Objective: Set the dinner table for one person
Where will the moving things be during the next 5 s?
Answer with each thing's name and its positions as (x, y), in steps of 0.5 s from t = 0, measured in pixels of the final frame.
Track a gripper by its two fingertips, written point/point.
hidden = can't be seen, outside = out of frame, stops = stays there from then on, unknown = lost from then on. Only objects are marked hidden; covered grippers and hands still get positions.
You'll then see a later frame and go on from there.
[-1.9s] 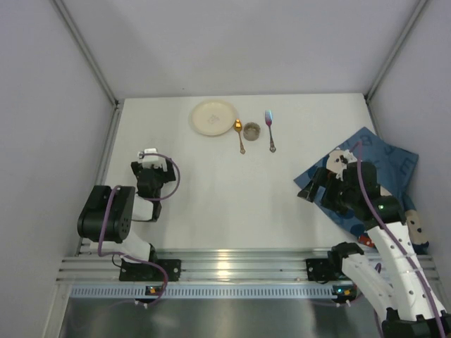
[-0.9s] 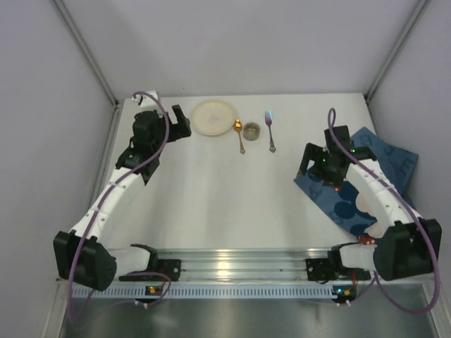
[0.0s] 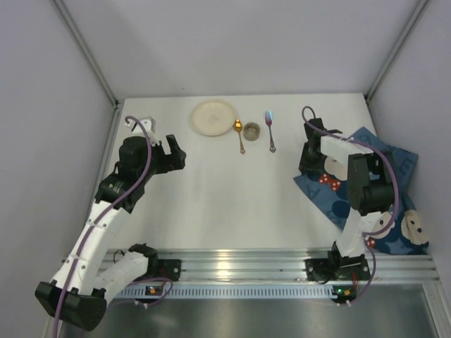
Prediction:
blue cartoon placemat: (371, 192) (352, 195) (295, 197) (266, 200) (256, 202) (256, 202) (256, 202) (253, 204) stops
small speckled cup: (252, 131) (252, 131) (252, 131) (252, 131) (252, 131) (252, 131) (252, 131) (252, 131) (253, 133) (255, 135) (297, 140)
robot's left gripper: (160, 157)/(184, 154) (161, 157)/(186, 153) (154, 154)/(179, 149) (140, 162)/(166, 155) (144, 157)/(170, 150) (187, 157)/(205, 153) (198, 174)/(214, 170) (187, 183)/(203, 180) (181, 180)/(198, 176) (178, 178)/(196, 175) (186, 163)/(208, 159)
robot's right gripper: (304, 173)/(311, 175) (289, 183)/(289, 183) (232, 190)/(233, 190) (196, 198)/(196, 198) (189, 200)/(210, 188) (241, 140)/(264, 139) (232, 124)/(253, 125) (237, 127)/(257, 129) (238, 135)/(252, 136) (246, 135)/(247, 135) (281, 133)/(282, 133)

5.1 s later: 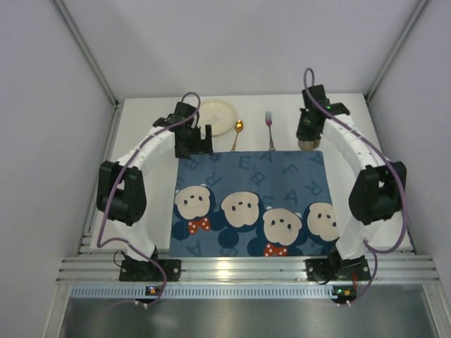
small speckled cup: (309, 142) (315, 167) (311, 164) stops
gold spoon: (237, 136) (237, 136) (237, 136) (237, 136) (237, 136) (239, 133) (248, 117) (247, 127) (274, 182) (293, 201) (297, 211)
robot's left gripper: (191, 158)/(213, 155) (224, 142)/(245, 142) (225, 142)/(245, 143) (222, 138)/(241, 140) (231, 138)/(237, 139) (238, 137)/(238, 137) (248, 115)/(248, 115) (247, 130)/(247, 130) (273, 183)/(273, 183) (294, 204)/(295, 204) (297, 208)/(309, 205)
robot's right gripper: (300, 139)/(301, 139) (307, 164)/(308, 165) (299, 161)/(305, 163) (297, 165)/(319, 170) (300, 175)/(322, 179) (306, 181)/(327, 186) (308, 187)/(330, 193) (307, 178)/(332, 186) (311, 170)/(337, 180) (319, 184)/(346, 193) (320, 186)/(347, 195)

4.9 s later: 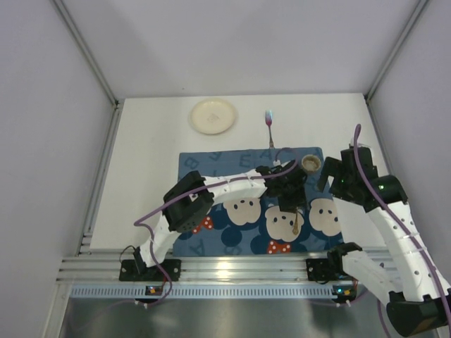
cream plate: (214, 117) (214, 117) (214, 117) (214, 117) (219, 117) (239, 151) (246, 215) stops
robot's left gripper: (296, 211)/(308, 208) (224, 140)/(233, 133) (193, 131)/(199, 124) (195, 136)/(199, 131) (201, 129)/(201, 129) (215, 155)/(215, 155) (221, 214)/(221, 214) (222, 211)/(226, 211) (212, 204)/(227, 203) (205, 199)/(221, 200) (202, 197)/(217, 197)
robot's right gripper: (320, 186)/(347, 195) (320, 186)/(348, 195) (325, 185)/(352, 198) (324, 185)/(351, 198) (324, 181)/(352, 193) (319, 176)/(346, 185) (305, 156)/(331, 162) (276, 134)/(300, 138) (256, 123)/(275, 126) (267, 132)/(277, 133) (272, 131)/(274, 131)

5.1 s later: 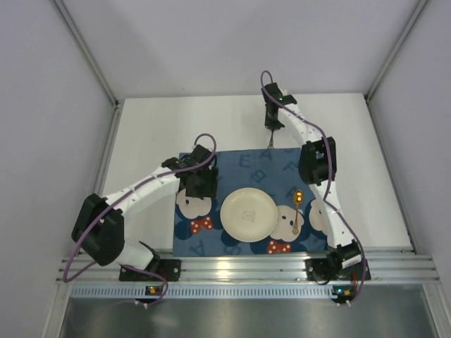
iridescent fork: (272, 130) (275, 128) (277, 111) (270, 136) (268, 139) (263, 140) (230, 164) (206, 198) (205, 211) stops
robot's left gripper: (200, 196)/(215, 196) (201, 187)/(216, 188) (224, 154)/(238, 154) (247, 152)/(257, 150) (259, 163)/(265, 162) (264, 164)/(264, 164) (217, 180)/(217, 180) (204, 220)/(204, 220) (199, 231)/(205, 228) (197, 210)/(206, 206) (213, 192)/(213, 192)
robot's right gripper: (272, 130)/(273, 130) (276, 130)/(276, 130) (279, 103)/(279, 103) (270, 137)/(270, 137) (268, 138)/(268, 138) (269, 138)/(270, 138) (260, 130)/(285, 138) (270, 146)/(295, 152) (273, 156)/(298, 162) (279, 159)/(305, 165) (282, 162)/(307, 167)

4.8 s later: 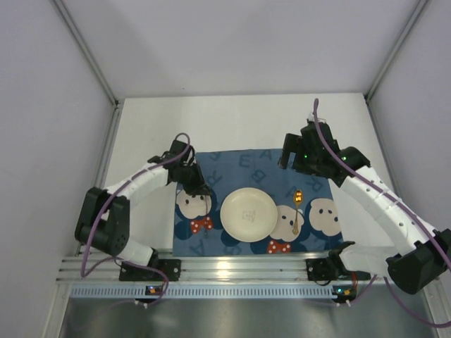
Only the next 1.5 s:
robot's left gripper: (211, 194)/(211, 194) (207, 194)/(207, 194) (200, 183)/(201, 183) (153, 165)/(177, 158)
robot's right gripper: (281, 162)/(306, 167) (286, 161)/(311, 167) (287, 157)/(314, 161) (294, 148)/(320, 150)

